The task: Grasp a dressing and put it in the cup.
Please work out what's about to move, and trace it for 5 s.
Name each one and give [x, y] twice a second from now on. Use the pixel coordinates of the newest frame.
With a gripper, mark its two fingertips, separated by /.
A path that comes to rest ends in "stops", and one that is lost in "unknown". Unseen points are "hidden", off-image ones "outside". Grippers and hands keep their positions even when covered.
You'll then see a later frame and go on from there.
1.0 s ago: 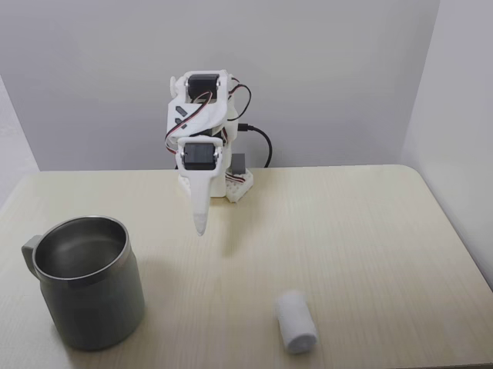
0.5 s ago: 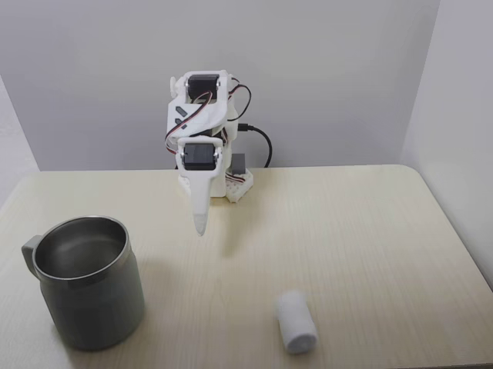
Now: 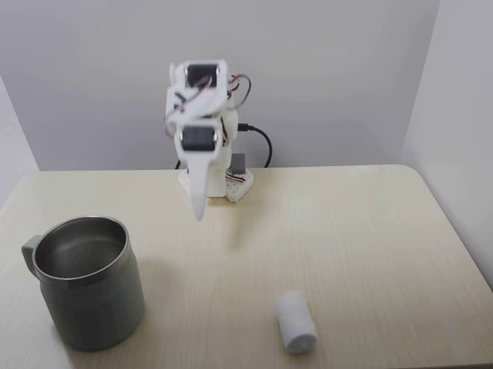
white gauze roll: [297, 322] [297, 322] [297, 322] [298, 322] [295, 305] [285, 263] [218, 218] [66, 168] [39, 202] [51, 219] hidden
white robot gripper: [199, 218]/[199, 221] [178, 204]/[192, 206] [233, 269]/[276, 279] [277, 312]/[322, 320] [279, 305]/[317, 311] [272, 261]/[305, 270] [213, 219]/[233, 229] [75, 179]/[71, 185] [47, 213]/[37, 220] [56, 229]/[49, 238] [67, 224]/[58, 234]

